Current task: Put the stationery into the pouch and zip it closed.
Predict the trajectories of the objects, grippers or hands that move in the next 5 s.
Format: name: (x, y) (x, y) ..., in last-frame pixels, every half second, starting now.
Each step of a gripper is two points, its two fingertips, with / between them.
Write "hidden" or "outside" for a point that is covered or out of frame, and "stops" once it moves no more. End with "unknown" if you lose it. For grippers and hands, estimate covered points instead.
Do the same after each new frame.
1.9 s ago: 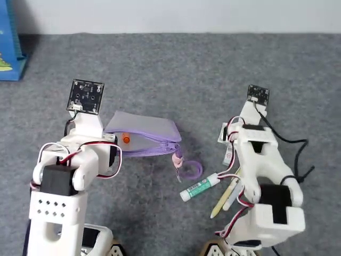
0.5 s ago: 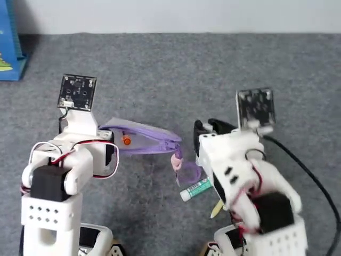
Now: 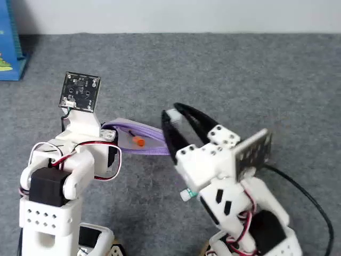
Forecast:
small white eraser: (174, 117) (147, 133) (133, 139) (130, 136) stops
green and white glue stick: (200, 187) (200, 187) (200, 187) (200, 187) (200, 187) (200, 187) (200, 187) (200, 187) (201, 184) (205, 170) (208, 156)
orange and black pen: (136, 139) (146, 143) (150, 144) stops
right gripper: (164, 110)/(174, 104) (137, 129)/(146, 120) (134, 132)/(144, 121) (158, 113)/(173, 102) (187, 136)/(203, 134) (201, 164)/(218, 166) (203, 175)/(219, 181) (204, 174)/(217, 182) (204, 174)/(213, 181) (204, 159)/(215, 162) (203, 144)/(217, 143)

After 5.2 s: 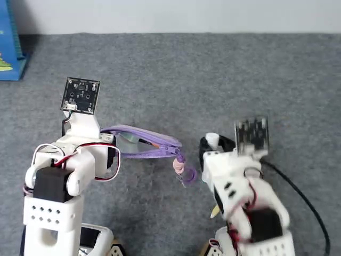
green and white glue stick: (210, 150) (176, 143) (152, 138) (135, 134) (128, 139) (130, 139) stops
yellow pen: (231, 188) (231, 188) (231, 188) (231, 188) (231, 188) hidden (231, 188) (231, 188) (230, 188) (228, 185) (227, 181)
cream and white pen: hidden (242, 181) (242, 181) (242, 181) (242, 181) hidden (242, 181) (242, 181) (241, 180) (239, 177) (237, 172)
right gripper: (203, 138)/(217, 135) (168, 136)/(183, 124) (143, 134)/(157, 118) (128, 130)/(142, 117) (147, 126)/(167, 111) (201, 146)/(220, 143) (225, 171)/(247, 173) (227, 174)/(247, 178) (231, 177)/(248, 184) (230, 175)/(244, 182) (228, 169)/(240, 173)

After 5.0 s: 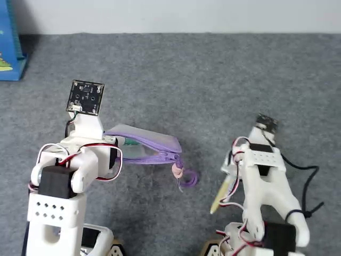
purple mesh zipper pouch: (142, 145) (142, 144) (142, 143) (142, 143) (141, 142) (141, 143) (142, 143) (141, 143) (136, 140) stops
green and white glue stick: (131, 141) (131, 140) (131, 140) (131, 139) (131, 139) (131, 139) (131, 139) (131, 138) (126, 136) (124, 136) (122, 136)
yellow pen: (228, 182) (214, 154) (194, 136) (170, 124) (149, 122) (145, 134) (142, 148) (137, 149) (128, 145) stops
cream and white pen: (238, 173) (225, 139) (207, 120) (187, 107) (165, 108) (159, 128) (155, 154) (146, 148) (137, 143) (138, 144) (140, 144)
left gripper: (102, 141)/(106, 142) (102, 140)/(106, 142) (102, 140)/(106, 141) (102, 139)/(106, 141) (101, 138)/(105, 140) (102, 138)/(105, 140) (102, 138)/(105, 140) (102, 138)/(105, 140) (97, 137)/(100, 138) stops
right gripper: (229, 171)/(240, 175) (212, 142)/(227, 143) (188, 127)/(207, 125) (163, 117)/(185, 111) (142, 118)/(164, 110) (137, 128)/(160, 114) (133, 141)/(160, 118) (144, 136)/(173, 113) (153, 149)/(160, 144) (159, 159)/(171, 152) (164, 168)/(185, 159)

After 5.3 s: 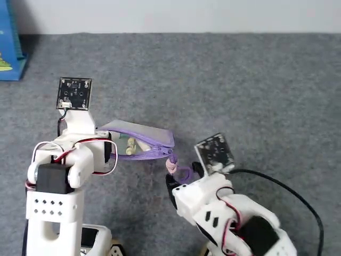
purple mesh zipper pouch: (135, 140) (136, 141) (136, 142) (148, 139) (167, 135) (187, 130) (194, 127) (192, 127) (181, 134) (170, 144) (171, 145)
green and white glue stick: (121, 137) (121, 137) (121, 138) (137, 136) (162, 132) (187, 127) hidden hidden hidden hidden hidden
yellow pen: (131, 146) (131, 147) (132, 148) hidden hidden hidden hidden hidden hidden (178, 141) (160, 143)
cream and white pen: (142, 145) (143, 146) (144, 148) hidden hidden hidden hidden hidden (190, 140) (187, 138) (177, 152)
left gripper: (96, 137)/(99, 138) (96, 137)/(99, 138) (96, 137)/(100, 138) (116, 129)/(125, 135) (148, 117)/(168, 129) (181, 105)/(210, 123) (198, 103)/(227, 119) (195, 99)/(224, 111) (171, 101)/(200, 113) (156, 117)/(183, 133) (144, 137)/(169, 156)
right gripper: (167, 174)/(193, 163) (168, 169)/(185, 160) (168, 164)/(177, 158) (172, 162)/(178, 158) (178, 164)/(184, 161) (184, 165)/(190, 163) (195, 161)/(201, 158) (200, 157)/(205, 154) (204, 146)/(210, 143) (210, 128)/(218, 122) (194, 122)/(202, 117)

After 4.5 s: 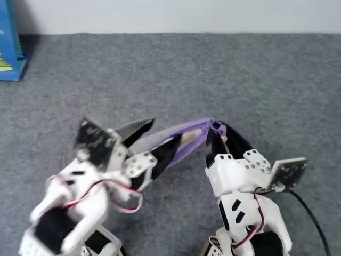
purple mesh zipper pouch: (169, 145) (171, 145) (168, 148) (168, 153) (170, 157) (167, 157) (167, 157) (168, 157) (169, 156) (178, 141) (175, 141)
yellow pen: (178, 141) (159, 143) (157, 147) (168, 135) (168, 138) (164, 140) (164, 140) (164, 139) (167, 138) (182, 139) (180, 138)
cream and white pen: (186, 138) (176, 153) (172, 161) hidden hidden hidden hidden hidden hidden (175, 144) (172, 143)
left gripper: (155, 118)/(182, 134) (143, 138)/(168, 157) (128, 126)/(154, 138) (127, 102)/(154, 110) (126, 123)/(157, 140) (143, 153)/(176, 185) (149, 158)/(181, 191) (151, 159)/(185, 192) (164, 155)/(189, 189) (160, 152)/(170, 169) (157, 149)/(169, 166)
right gripper: (210, 126)/(218, 121) (193, 121)/(200, 117) (178, 128)/(184, 123) (171, 146)/(178, 141) (175, 152)/(181, 148) (175, 152)/(181, 148) (175, 152)/(181, 148) (177, 151)/(183, 146) (174, 154)/(181, 150) (170, 161)/(177, 156) (170, 161)/(177, 155)

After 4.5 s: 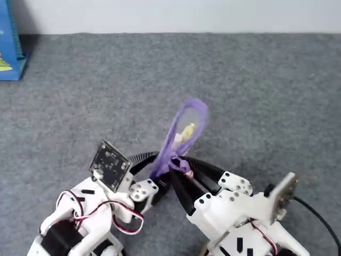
purple mesh zipper pouch: (178, 141) (175, 141) (172, 140) (168, 140) (174, 139) (180, 139) (201, 139) (202, 141) (200, 143) (192, 157) (183, 173)
cream and white pen: (175, 144) (172, 143) (170, 143) (167, 142) hidden hidden hidden hidden hidden hidden hidden
orange and black pen: hidden hidden hidden hidden hidden hidden (199, 140) (191, 139) hidden hidden hidden
left gripper: (160, 153)/(170, 170) (157, 150)/(169, 166) (155, 146)/(167, 162) (152, 143)/(166, 159) (150, 148)/(159, 159) (147, 153)/(153, 159) (145, 156)/(148, 158) (145, 156)/(161, 166) (125, 152)/(154, 166) (121, 151)/(154, 167) (121, 151)/(155, 170)
right gripper: (170, 161)/(177, 156) (170, 161)/(177, 155) (169, 160)/(176, 155) (169, 159)/(175, 155) (188, 144)/(196, 140) (206, 129)/(216, 125) (224, 112)/(234, 111) (208, 112)/(217, 112) (189, 103)/(199, 103) (171, 122)/(180, 121) (153, 149)/(161, 147)

